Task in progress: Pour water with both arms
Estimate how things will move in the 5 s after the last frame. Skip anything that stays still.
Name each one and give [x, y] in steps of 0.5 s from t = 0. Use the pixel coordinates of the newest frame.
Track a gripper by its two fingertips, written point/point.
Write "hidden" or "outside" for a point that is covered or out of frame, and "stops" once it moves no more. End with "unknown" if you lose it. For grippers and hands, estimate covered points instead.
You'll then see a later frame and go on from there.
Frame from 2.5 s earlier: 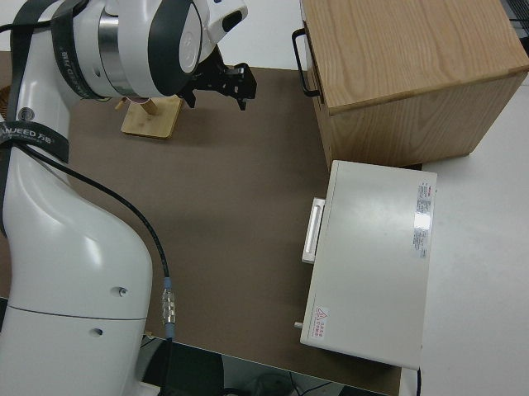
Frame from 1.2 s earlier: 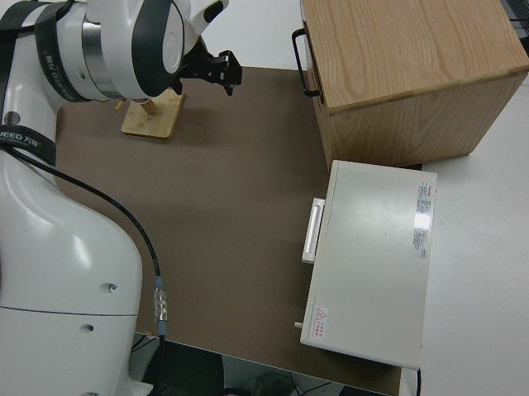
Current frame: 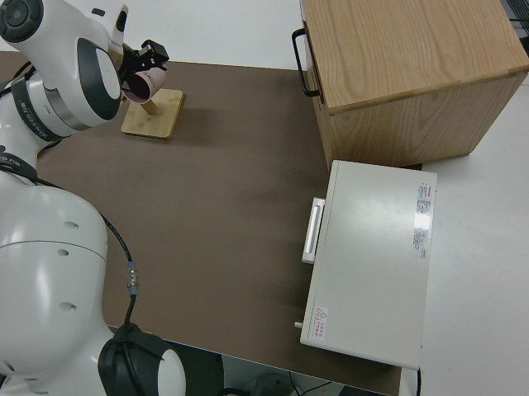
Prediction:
robot's right gripper: [163, 67]/[129, 87] [155, 64]/[127, 88] [161, 65]/[137, 90] [156, 65]/[136, 89] [153, 68]/[142, 81] [153, 71]/[145, 81] [151, 74]/[148, 77] stops

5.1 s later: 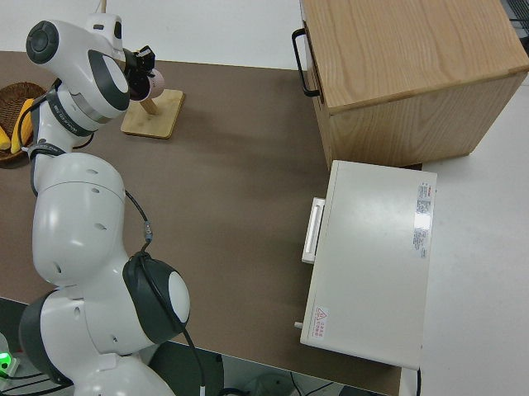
pink mug: [144, 83] [144, 83] [144, 83] [146, 82] [148, 80] [151, 80] [166, 85] [184, 91] [197, 98] [184, 116] [139, 129]
robot's right gripper: [152, 74]/[150, 76] [152, 75]/[150, 76] [152, 75]/[151, 76] [154, 73]/[153, 74] [156, 72]/[154, 73] [160, 72]/[158, 73] [175, 65]/[173, 67] [202, 64]/[201, 65] [216, 94]/[214, 94] [204, 114]/[202, 114] [147, 133]/[145, 132]

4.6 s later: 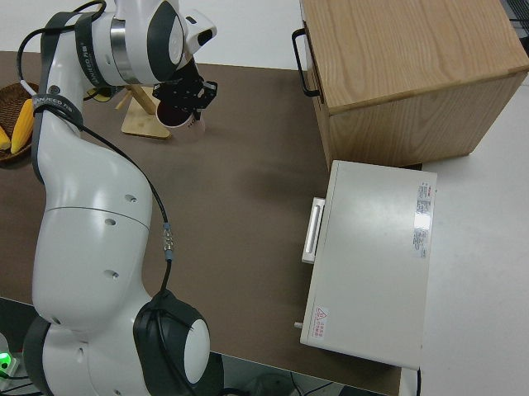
pink mug: [182, 120] [128, 131] [82, 140] [47, 145] [37, 155] [33, 167] [36, 171] [40, 175] [41, 175] [41, 175] hidden
robot's right gripper: [196, 118]/[194, 118] [136, 136]/[134, 135] [85, 145]/[83, 144] [51, 156]/[49, 154] [35, 170]/[34, 169] [35, 179]/[34, 177] [41, 186]/[40, 185] [47, 190]/[42, 183] [52, 196]/[35, 173] [48, 190]/[31, 168] [66, 171]/[42, 154]

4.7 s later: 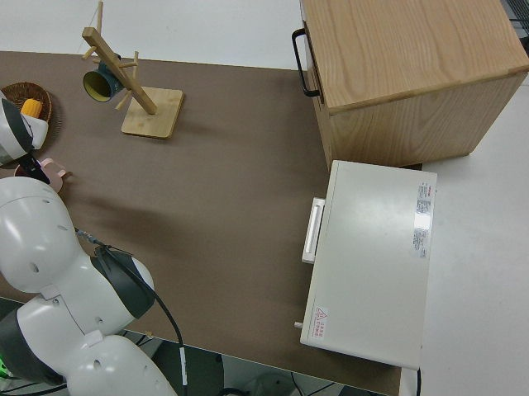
robot's left gripper: outside outside outside outside outside outside [2, 212]/outside [10, 206]/outside [8, 206]/outside [6, 209]/outside [4, 208]/outside
robot's right gripper: [46, 184]/[28, 162] [89, 164]/[62, 152] [146, 131]/[112, 135] [199, 108]/[161, 118] [229, 101]/[185, 106] [231, 102]/[182, 105] [244, 125]/[196, 126] [262, 131]/[215, 131] [259, 127]/[211, 127] [248, 124]/[200, 126] [235, 122]/[187, 125]

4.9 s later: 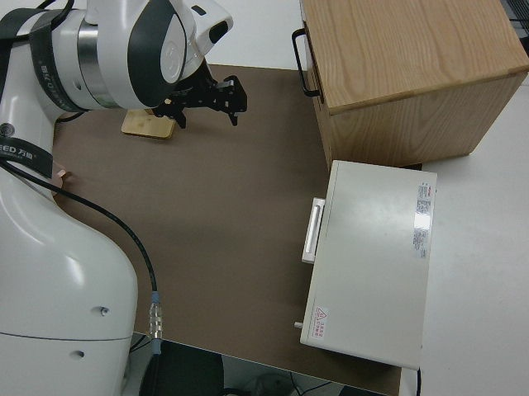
robot's left gripper: [4, 208]/outside [2, 207]/outside outside outside [1, 207]/outside [8, 203]/outside [8, 204]/outside [3, 202]/outside outside outside outside

